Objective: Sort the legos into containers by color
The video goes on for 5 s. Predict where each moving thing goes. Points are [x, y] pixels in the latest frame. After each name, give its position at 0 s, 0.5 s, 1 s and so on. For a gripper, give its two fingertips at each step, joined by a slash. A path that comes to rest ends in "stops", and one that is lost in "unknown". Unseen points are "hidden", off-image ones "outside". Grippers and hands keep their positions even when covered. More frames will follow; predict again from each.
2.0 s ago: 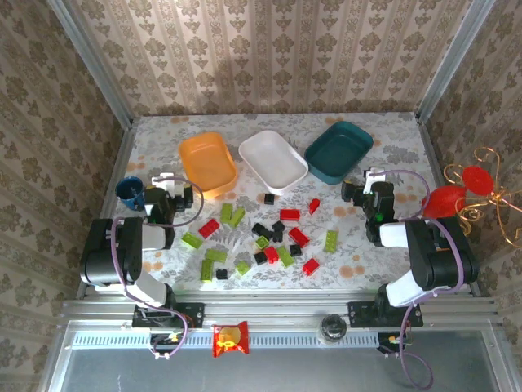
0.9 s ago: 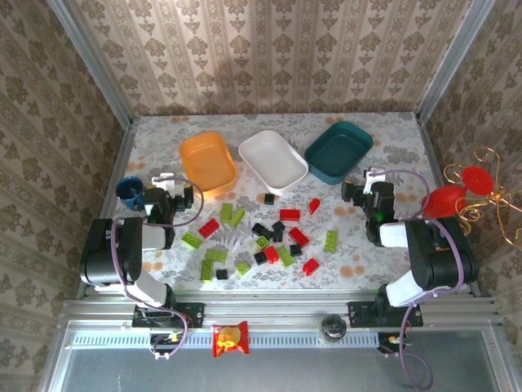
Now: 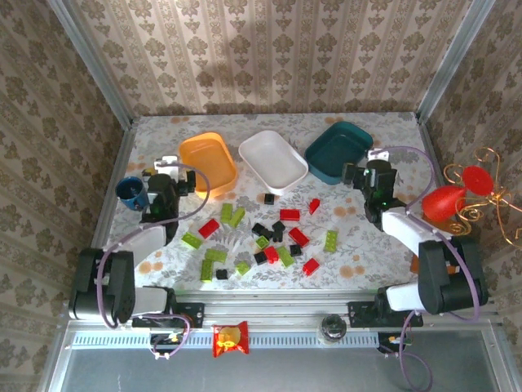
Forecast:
small red lego brick: [314, 206] [314, 206] hidden hidden hidden hidden hidden [328, 155] [328, 155] [328, 155] hidden
long green lego brick: [330, 240] [330, 240] [330, 240] [330, 240] [330, 240] [330, 240] [330, 240] [330, 240] [330, 240] [330, 241] [317, 225]
robot's left gripper: [155, 168]/[186, 168] [145, 176]/[165, 158] [170, 178]/[174, 159] [166, 168]/[176, 151] [148, 167]/[174, 155] [144, 166]/[177, 158] [136, 168]/[166, 158] [146, 167]/[172, 157] [171, 196]/[195, 185] [178, 206]/[201, 196] [177, 209]/[200, 200]
robot's right gripper: [352, 166]/[381, 169] [354, 179]/[377, 197] [310, 208]/[330, 218] [302, 200]/[316, 207] [307, 201]/[320, 208] [312, 197]/[317, 199] [337, 153]/[342, 156] [330, 152]/[346, 162] [329, 225]/[351, 235] [326, 242]/[342, 246] [317, 221]/[326, 222]

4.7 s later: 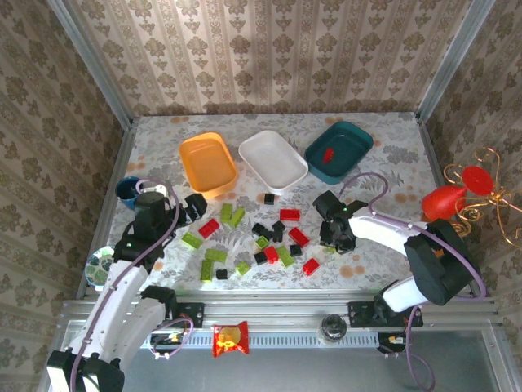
long green lego brick: [330, 242] [308, 214] [286, 187] [273, 171] stops
long red lego brick: [209, 228] [209, 228] [209, 228] [209, 228] hidden hidden [209, 229] hidden hidden hidden [325, 160]
robot's left gripper: [178, 209]/[201, 199] [176, 210]/[201, 199] [176, 219]/[201, 208] [186, 225]/[209, 217] [194, 230]/[219, 229] [195, 225]/[217, 226] [200, 226]/[216, 227] [206, 225]/[215, 226] [225, 191]/[234, 192] [303, 142]/[310, 143] [316, 147]/[330, 149]
robot's right gripper: [328, 243]/[337, 245] [296, 182]/[304, 184] [268, 159]/[282, 161] [277, 162]/[296, 166] [296, 196]/[315, 199] [299, 190]/[319, 194] [303, 186]/[323, 191] [309, 184]/[328, 190] [333, 182]/[352, 191] [345, 197]/[364, 207] [345, 200]/[365, 211]

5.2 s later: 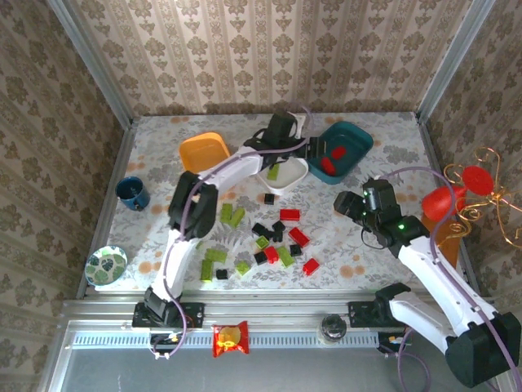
long red lego brick: [290, 215] [290, 215] [290, 215] hidden hidden hidden [335, 163] hidden [339, 164] stops
robot's left gripper: [306, 145]/[323, 146] [246, 175]/[270, 179] [207, 209]/[234, 211] [197, 214]/[225, 213] [195, 215]/[223, 213] [195, 215]/[222, 213] [192, 218]/[220, 216] [190, 222]/[218, 219] [176, 246]/[200, 235] [185, 246]/[200, 237] [186, 246]/[197, 242]
robot's right gripper: [340, 200]/[359, 210] [304, 225]/[324, 226] [280, 214]/[306, 213] [278, 215]/[303, 215] [285, 214]/[302, 214] [315, 171]/[332, 176] [324, 151]/[341, 158] [316, 159]/[341, 168] [299, 192]/[324, 196] [302, 189]/[327, 194] [304, 187]/[329, 192]

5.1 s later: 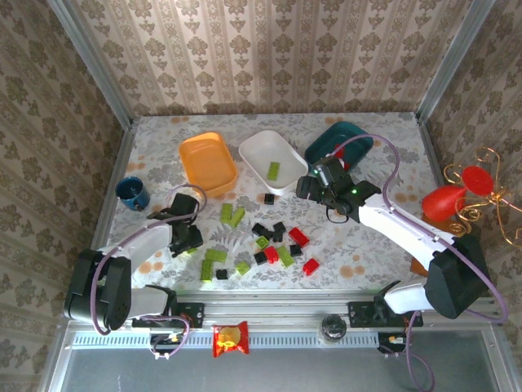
long green lego brick: [188, 245] hidden hidden hidden [259, 163] stops
long green lego brick: [237, 217] [237, 217] [237, 217] [237, 217] [237, 217] [237, 217] [237, 217] [238, 217] [238, 221] [238, 226] [238, 231]
robot's left gripper: [186, 245]/[196, 242] [209, 213]/[217, 212] [264, 152]/[271, 151] [264, 153]/[282, 153] [239, 180]/[260, 181] [210, 234]/[229, 234] [219, 207]/[234, 207] [220, 208]/[234, 209] [223, 208]/[233, 208] [210, 223]/[226, 223] [217, 222]/[226, 222]
robot's right gripper: [304, 187]/[329, 192] [305, 186]/[330, 191] [314, 193]/[339, 200] [315, 193]/[340, 201] [312, 196]/[338, 202] [308, 197]/[333, 204] [309, 194]/[334, 201] stops

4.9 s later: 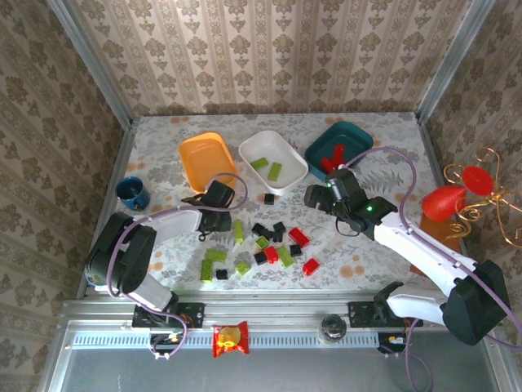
long green lego brick: [238, 231] [238, 231] [238, 231] [238, 231] [238, 231] [238, 231] [238, 231] hidden hidden hidden [292, 174]
robot's left gripper: [216, 222]/[224, 222] [258, 170]/[267, 172] [266, 163]/[281, 166] [245, 195]/[265, 198] [235, 226]/[249, 226] [230, 231]/[247, 232] [231, 232]/[246, 234] [234, 227]/[242, 229] [263, 162]/[270, 163] [264, 157]/[280, 159] [248, 166]/[272, 170]
robot's right gripper: [311, 194]/[337, 201] [314, 197]/[339, 204] [318, 197]/[344, 205] [318, 198]/[343, 205] [315, 200]/[341, 207] [315, 199]/[341, 206] [316, 199]/[341, 206] [316, 199]/[341, 206] [316, 200]/[342, 208] [309, 207]/[334, 213] [301, 255]/[327, 251]

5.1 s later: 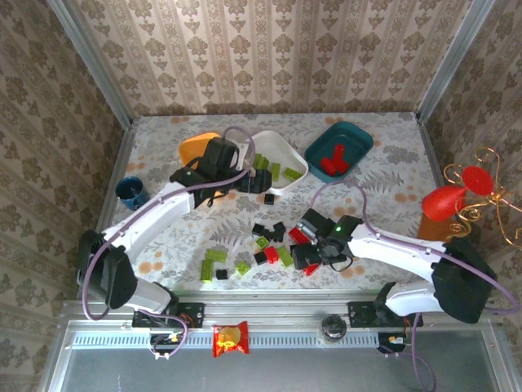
short red lego brick: [311, 266] [310, 268] hidden hidden [327, 160] hidden hidden hidden [327, 158] stops
long green lego brick: [207, 269] [207, 269] [207, 269] [207, 269] [207, 269] [207, 269] [206, 270] [205, 270] [244, 197] [270, 171] [278, 172]
robot's left gripper: [242, 176]/[268, 179] [225, 199]/[251, 201] [218, 203]/[245, 203] [215, 207]/[242, 206] [210, 217]/[237, 216] [199, 256]/[226, 254] [197, 267]/[215, 265] [200, 268]/[210, 267] [230, 204]/[239, 203] [268, 154]/[277, 153] [265, 151]/[286, 150]
robot's right gripper: [301, 262]/[327, 257] [306, 272]/[322, 266] [306, 235]/[319, 234] [321, 160]/[333, 164] [322, 146]/[343, 155] [304, 178]/[328, 184] [305, 179]/[329, 185] [306, 178]/[330, 184] [309, 184]/[334, 191] [314, 188]/[338, 196] [308, 196]/[332, 202]

